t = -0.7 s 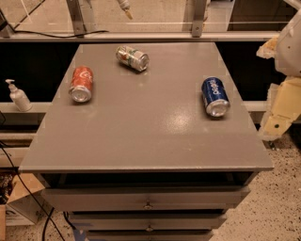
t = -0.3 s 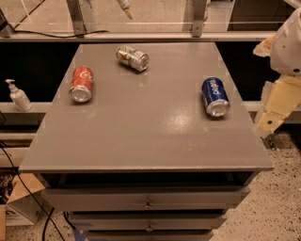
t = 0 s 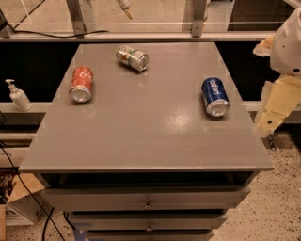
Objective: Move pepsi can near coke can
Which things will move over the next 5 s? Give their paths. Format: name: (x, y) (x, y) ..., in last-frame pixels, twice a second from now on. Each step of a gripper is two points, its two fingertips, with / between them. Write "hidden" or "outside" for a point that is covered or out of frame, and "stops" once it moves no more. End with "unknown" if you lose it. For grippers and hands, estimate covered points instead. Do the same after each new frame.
blue pepsi can: (215, 96) (215, 96) (215, 96) (215, 96) (215, 96) (214, 96) (206, 95) (191, 92) (174, 86) (157, 81) (139, 80)
robot gripper: (258, 133)/(254, 51) (247, 128)/(248, 50) (228, 120)/(238, 52) (210, 114)/(229, 58) (202, 113)/(227, 70) (199, 113)/(222, 79) (196, 109)/(211, 85) (189, 104)/(197, 85) (175, 95)/(182, 76) (160, 89)/(166, 70) (142, 88)/(147, 71)

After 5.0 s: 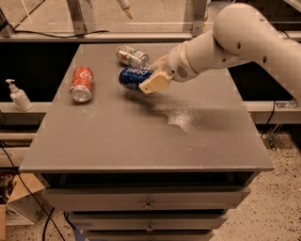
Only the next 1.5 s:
blue pepsi can: (139, 80) (127, 82) (118, 82) (115, 82)
robot gripper: (142, 88)/(147, 71) (129, 90)/(135, 73) (119, 89)/(125, 73) (116, 89)/(123, 72)

